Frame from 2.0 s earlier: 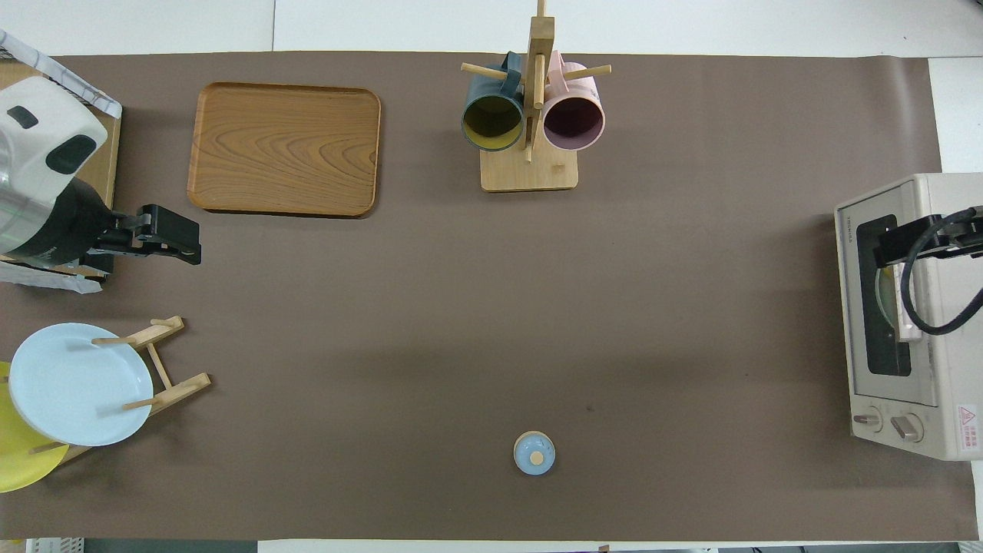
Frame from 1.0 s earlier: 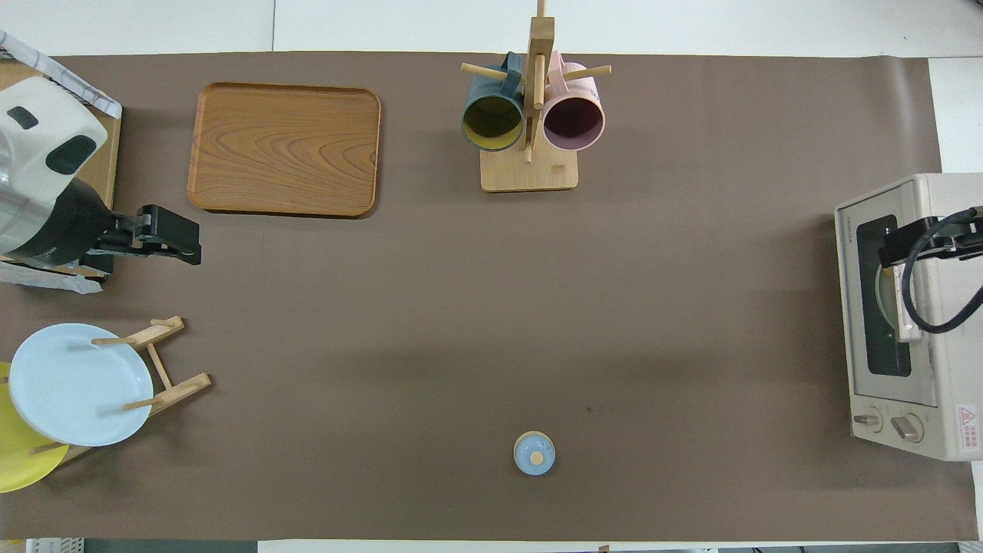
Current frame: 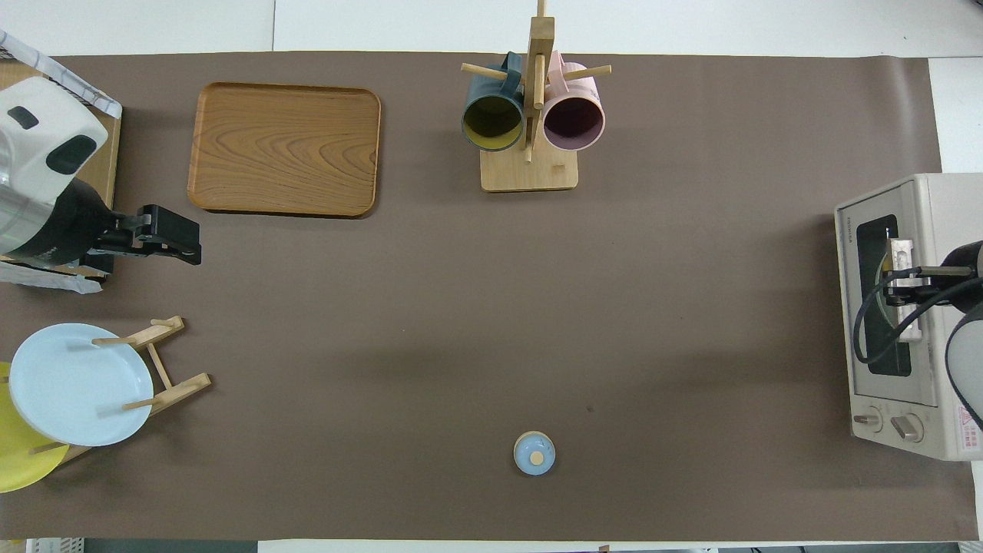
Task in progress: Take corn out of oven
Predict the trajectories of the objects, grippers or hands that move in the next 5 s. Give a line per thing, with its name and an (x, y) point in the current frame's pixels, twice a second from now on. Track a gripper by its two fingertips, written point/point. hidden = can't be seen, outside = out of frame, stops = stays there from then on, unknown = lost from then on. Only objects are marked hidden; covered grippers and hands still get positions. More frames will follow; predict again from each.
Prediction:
toaster oven door: (885, 295) (885, 295) (885, 295) (852, 295) (833, 296) (810, 298) (802, 300) stops
robot's right gripper: (895, 296)/(894, 296) (908, 296)/(907, 296) (906, 296)/(905, 296) (843, 290)/(842, 290) (806, 289)/(805, 289) (762, 289)/(761, 289) (750, 290)/(749, 290) (738, 292)/(738, 292) (736, 292)/(736, 292) (700, 295)/(699, 295) (746, 281)/(729, 281)

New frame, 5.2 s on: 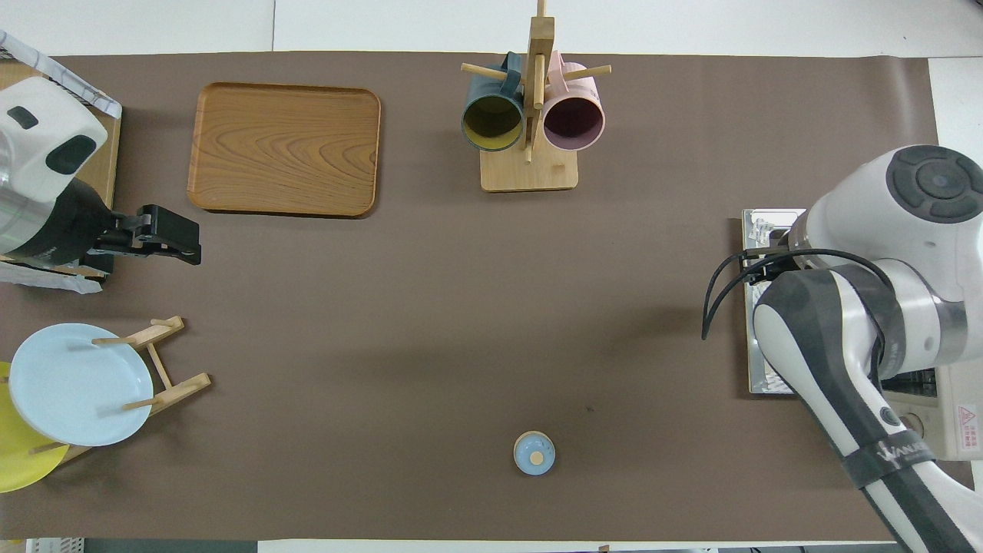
light green plate: hidden hidden (883, 290) (873, 287) (870, 287) (820, 280) hidden (590, 308) (530, 323) (521, 324) hidden
yellow corn cob: hidden hidden hidden (866, 295) (864, 295) hidden hidden (602, 301) (543, 321) (532, 324) (520, 330)
robot's right gripper: (790, 276)/(756, 277) (833, 290)/(798, 291) (828, 296)/(796, 299) (825, 299)/(796, 304) (819, 303)/(818, 303) (776, 295)/(774, 296) (662, 290)/(661, 290) (525, 316)/(524, 316) (472, 325)/(471, 325) (472, 321)/(457, 320) (535, 277)/(486, 276)

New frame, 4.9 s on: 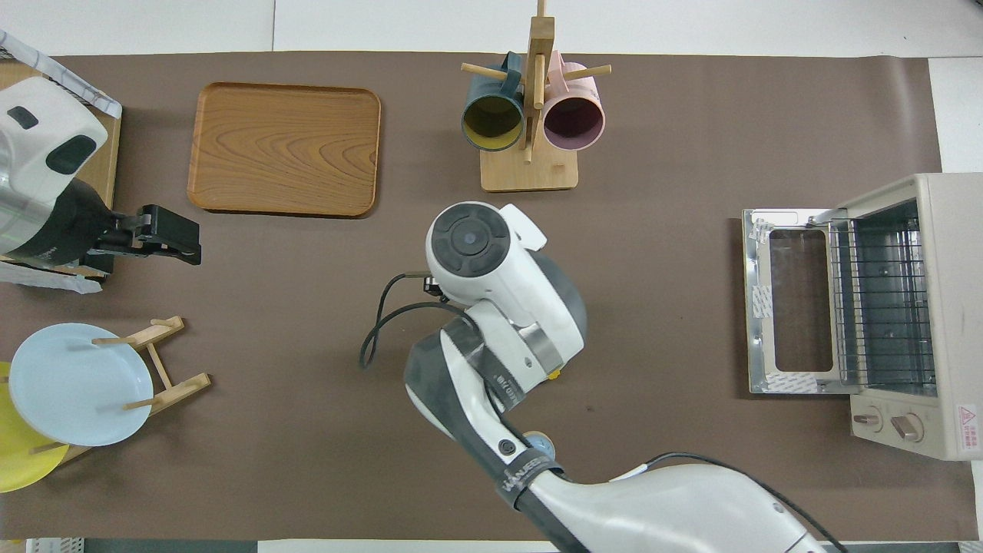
toaster oven door: (797, 301) (797, 301) (797, 301) (797, 301) (797, 301) (800, 300) (835, 298) (884, 295) stops
yellow corn cob: (521, 330) (519, 330) (519, 330) (519, 330) (519, 330) (519, 330) (519, 326) (518, 320) (400, 238) (312, 158) (289, 134)
robot's left gripper: (187, 251)/(104, 260) (187, 249)/(104, 263) (255, 254)/(178, 284) (387, 259)/(331, 305) (492, 262)/(456, 311) (518, 279)/(485, 324) (527, 301)/(498, 337) (518, 295)/(499, 317) (408, 213)/(379, 226) (321, 140)/(290, 148) (293, 116)/(266, 122)
robot's right gripper: (499, 294)/(460, 293) (639, 262)/(597, 266) (689, 274)/(688, 274) (712, 283)/(711, 283) (728, 290)/(728, 290) (742, 292)/(741, 292) (806, 287)/(806, 287) (909, 287)/(908, 287) (938, 287)/(936, 287) (940, 272)/(907, 277) (963, 252)/(875, 261)

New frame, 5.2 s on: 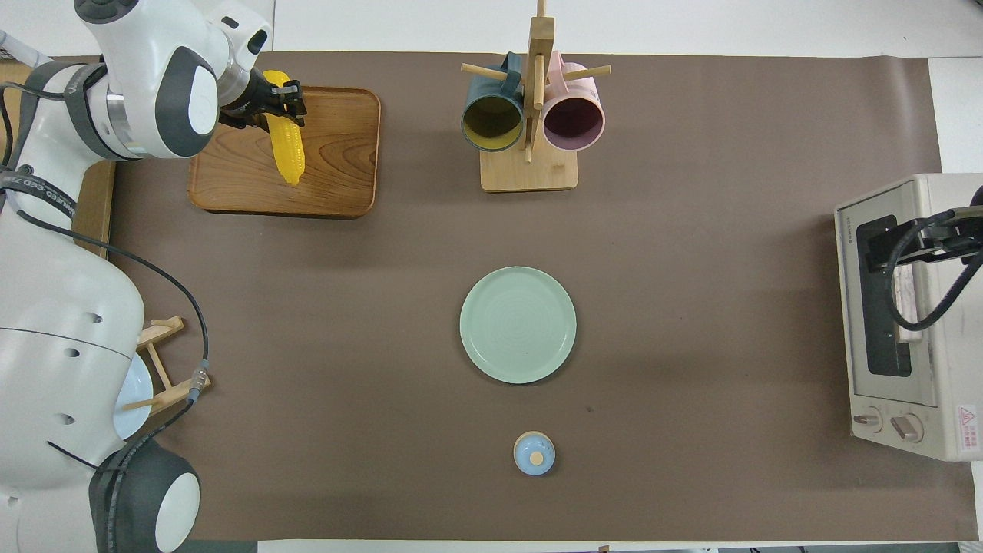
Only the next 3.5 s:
robot's left gripper: (294, 113)/(267, 119) (300, 108)/(271, 112) (307, 102)/(254, 110) (250, 105)/(188, 116) (183, 176)/(105, 190) (166, 261)/(84, 278) (171, 254)/(90, 270) (171, 251)/(89, 266)
robot's right gripper: (964, 253)/(876, 261) (967, 262)/(878, 271) (973, 260)/(884, 268) (975, 259)/(886, 267) outside/(913, 253) outside/(906, 254) stops

